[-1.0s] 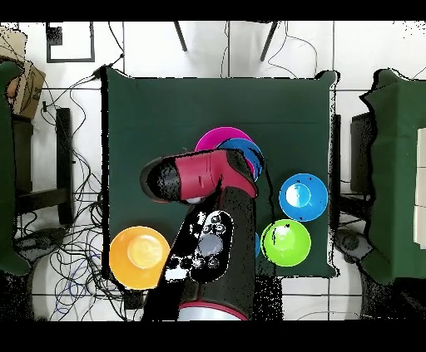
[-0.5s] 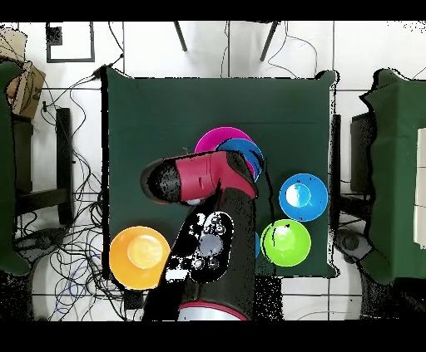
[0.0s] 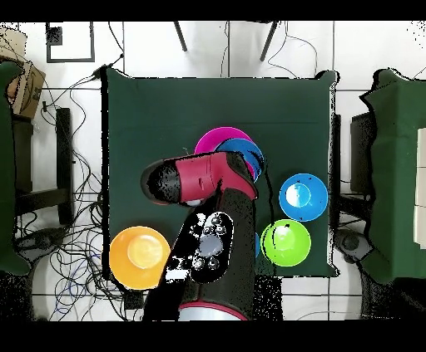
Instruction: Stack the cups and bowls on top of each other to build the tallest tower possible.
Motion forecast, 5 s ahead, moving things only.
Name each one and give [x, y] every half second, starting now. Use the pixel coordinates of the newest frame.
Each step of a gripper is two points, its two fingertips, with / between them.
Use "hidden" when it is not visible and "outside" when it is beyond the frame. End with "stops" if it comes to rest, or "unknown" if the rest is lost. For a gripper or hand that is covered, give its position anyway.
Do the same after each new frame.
gripper: [223, 175]/[223, 175] [223, 175]/[223, 175] [216, 175]/[230, 175] [217, 175]/[230, 175] [214, 173]/[228, 173] [207, 174]/[222, 175] [203, 175]/[218, 177] [193, 174]/[208, 175] [186, 173]/[202, 174] stops

